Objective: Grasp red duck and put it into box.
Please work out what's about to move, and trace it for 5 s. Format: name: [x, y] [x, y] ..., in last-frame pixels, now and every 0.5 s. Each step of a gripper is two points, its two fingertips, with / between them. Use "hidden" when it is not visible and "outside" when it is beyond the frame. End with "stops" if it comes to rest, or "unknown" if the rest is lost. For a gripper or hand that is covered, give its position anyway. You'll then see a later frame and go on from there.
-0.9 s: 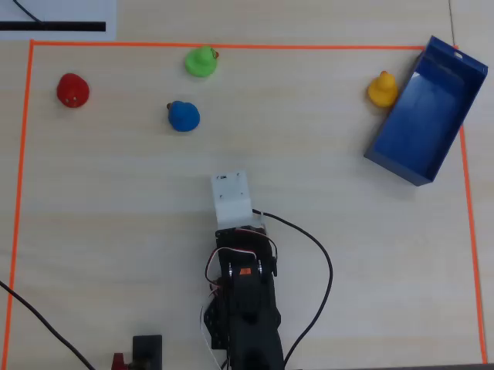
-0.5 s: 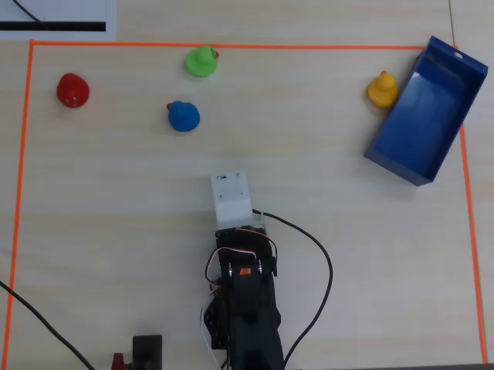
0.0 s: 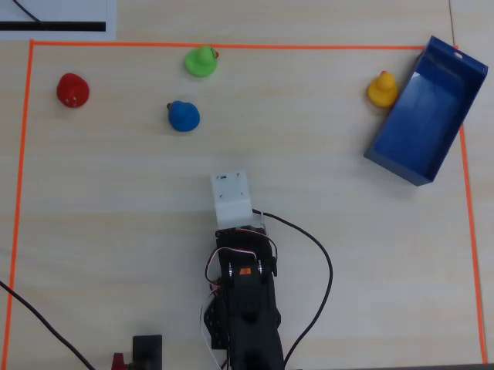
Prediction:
red duck: [73, 90] [73, 90] [73, 90] [73, 90] [73, 90] [73, 90] [73, 90] [73, 90] [73, 90] [73, 90] [88, 85]
black robot gripper: [229, 210]/[237, 208] [229, 210]/[237, 208] [229, 210]/[237, 208] [229, 210]/[237, 208] [204, 191]/[217, 187] [178, 172]/[198, 165] [134, 149]/[159, 137] [78, 122]/[109, 103] [56, 104]/[88, 86] [45, 101]/[82, 81] [67, 93]/[97, 77]

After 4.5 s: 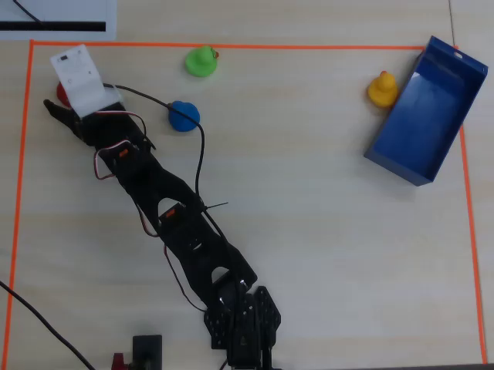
red duck: [73, 90] [88, 85] [103, 81] [182, 50] [361, 53] [448, 110] hidden hidden [421, 115] stops
black robot gripper: [45, 101]/[82, 81] [67, 93]/[97, 77] [89, 85]/[111, 73] [169, 48]/[192, 44] [350, 45]/[372, 55] [440, 99]/[455, 116] [423, 105]/[439, 122] [435, 80]/[451, 118] [349, 100]/[362, 121] [247, 199]/[255, 199] [237, 210]/[245, 209]

